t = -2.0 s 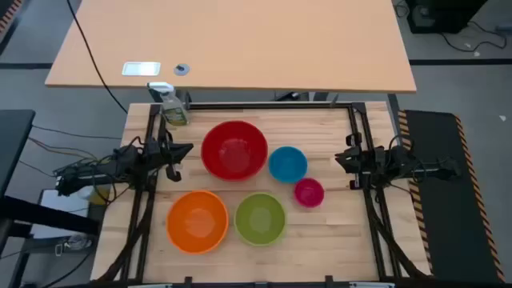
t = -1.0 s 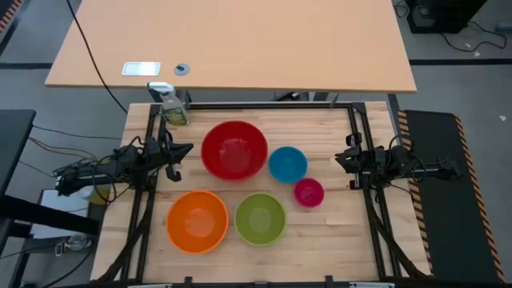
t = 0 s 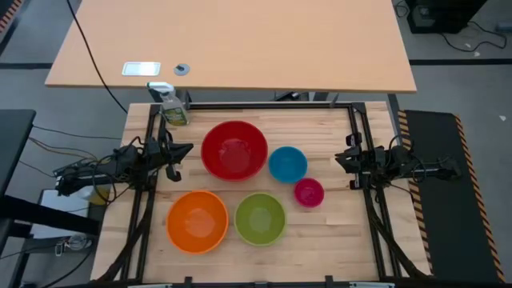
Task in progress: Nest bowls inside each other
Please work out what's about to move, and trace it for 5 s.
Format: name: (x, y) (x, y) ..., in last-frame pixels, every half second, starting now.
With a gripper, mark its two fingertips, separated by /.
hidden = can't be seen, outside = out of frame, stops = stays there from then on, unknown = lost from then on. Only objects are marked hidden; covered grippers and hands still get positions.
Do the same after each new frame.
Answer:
robot's left gripper: (193, 145)/(193, 147) (193, 145)/(193, 147) (193, 145)/(193, 147) (193, 145)/(193, 147) (193, 145)/(193, 147) (183, 137)/(183, 138) (180, 135)/(180, 136) (180, 131)/(180, 132) (200, 133)/(200, 134) (198, 156)/(199, 160) (196, 160)/(196, 164)
robot's right gripper: (336, 158)/(336, 155) (336, 158)/(336, 155) (336, 158)/(336, 155) (336, 158)/(336, 155) (336, 157)/(336, 155) (343, 128)/(342, 127) (343, 123)/(342, 124) (337, 128)/(337, 128) (317, 138)/(318, 137) (282, 157)/(283, 155) (232, 188)/(236, 180)

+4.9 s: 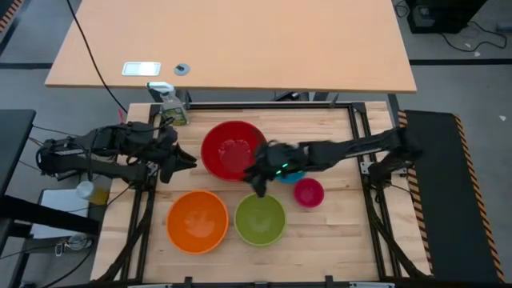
orange bowl: (198, 222) (198, 222) (197, 222) (192, 225) (191, 224) (190, 224) (190, 224) (191, 224) (194, 228) (196, 232) (204, 198)
green bowl: (260, 219) (260, 219) (260, 219) (260, 219) (260, 219) (260, 219) (260, 219) (259, 216) (258, 211) (258, 207) (257, 206)
robot's left gripper: (196, 160)/(196, 165) (197, 155)/(198, 160) (199, 154)/(199, 158) (199, 154)/(199, 159) (197, 156)/(198, 160) (196, 156)/(196, 160) (196, 155)/(196, 160) (196, 155)/(196, 160) (196, 155)/(196, 159) (195, 155)/(195, 159) (193, 150)/(192, 154)
robot's right gripper: (240, 180)/(243, 173) (220, 208)/(225, 198) (219, 213)/(224, 207) (220, 212)/(226, 207) (215, 213)/(220, 209) (215, 208)/(220, 203) (212, 209)/(217, 205) (213, 208)/(218, 204) (214, 213)/(218, 210) (213, 213)/(214, 213) (222, 177)/(222, 177)

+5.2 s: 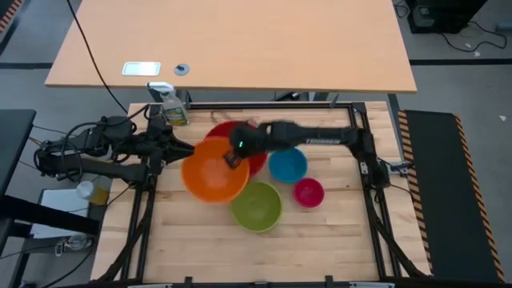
orange bowl: (215, 170) (239, 150) (240, 160) stops
green bowl: (257, 206) (257, 206) (259, 213) (259, 213) (259, 213) (259, 213) (259, 213) (260, 213) (260, 214) (260, 195) (245, 161)
robot's left gripper: (195, 148)/(194, 153) (205, 145)/(206, 149) (217, 147)/(218, 150) (216, 147)/(218, 151) (217, 149)/(218, 153) (218, 148)/(219, 153) (218, 150)/(218, 156) (218, 150)/(219, 155) (218, 150)/(219, 155) (218, 146)/(219, 151) (218, 142)/(219, 146)
robot's right gripper: (235, 150)/(235, 149) (254, 132)/(255, 131) (252, 140)/(252, 140) (250, 139)/(255, 134) (257, 160)/(262, 154) (272, 197)/(278, 192) (276, 200)/(282, 195) (276, 201)/(279, 199) (278, 204)/(278, 203) (274, 172)/(274, 172) (257, 146)/(257, 146)

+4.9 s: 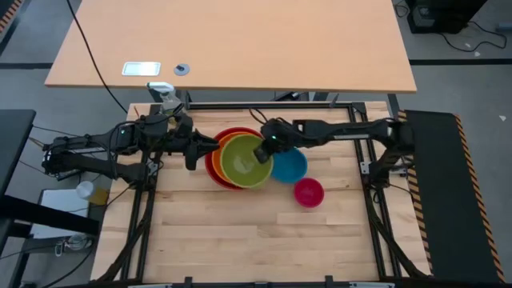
blue bowl: (287, 164) (287, 164) (287, 164) (287, 164) (287, 164) (288, 164) (289, 163) (297, 147) (279, 132) (253, 148) (239, 162)
robot's right gripper: (261, 147)/(261, 147) (251, 147)/(252, 146) (257, 138)/(262, 134) (291, 140)/(295, 135) (293, 150)/(299, 143) (296, 156)/(299, 151) (299, 156)/(299, 155) (307, 140)/(307, 140) (293, 121)/(293, 121) (262, 137)/(262, 137) (247, 149)/(247, 149)

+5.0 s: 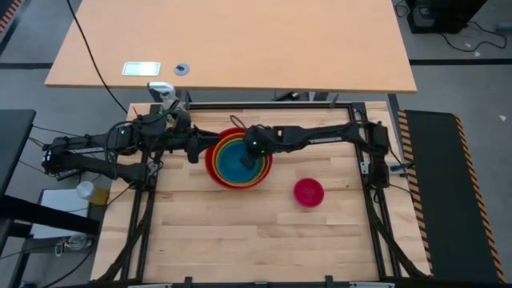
small pink bowl: (309, 193) (309, 193) (309, 193) (309, 193) (308, 193) (306, 192) (303, 192) (295, 189) (275, 178) (252, 162) (242, 159)
robot's left gripper: (218, 135)/(220, 138) (218, 135)/(220, 139) (218, 135)/(220, 139) (218, 135)/(219, 138) (218, 135)/(219, 138) (218, 135)/(219, 138) (218, 134)/(219, 139) (218, 143)/(219, 149) (218, 140)/(219, 148) (220, 146)/(221, 153) (212, 159)/(214, 163)
robot's right gripper: (247, 149)/(247, 149) (244, 152)/(248, 148) (263, 138)/(267, 132) (290, 159)/(293, 154) (306, 182)/(308, 176) (311, 187)/(313, 181) (309, 185)/(309, 185) (298, 180)/(298, 180) (274, 166)/(274, 166) (257, 147)/(257, 147) (246, 150)/(246, 149)

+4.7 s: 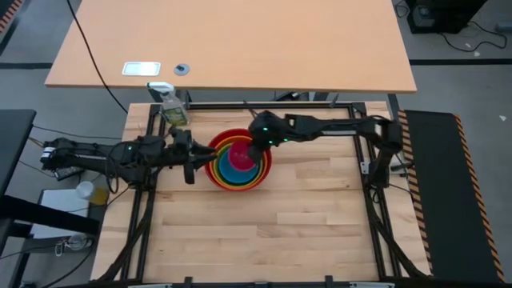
robot's left gripper: (216, 150)/(217, 156) (210, 157)/(212, 162) (209, 156)/(211, 160) (210, 158)/(212, 161) (211, 153)/(213, 157) (194, 136)/(196, 139) (187, 133)/(188, 136) (189, 137)/(190, 139) (194, 142)/(195, 143) stops
robot's right gripper: (248, 146)/(248, 145) (245, 154)/(246, 152) (246, 157)/(248, 154) (250, 153)/(255, 144) (264, 138)/(270, 130) (284, 138)/(288, 133) (306, 142)/(307, 139) (317, 146)/(317, 145) (316, 152)/(317, 151) stops

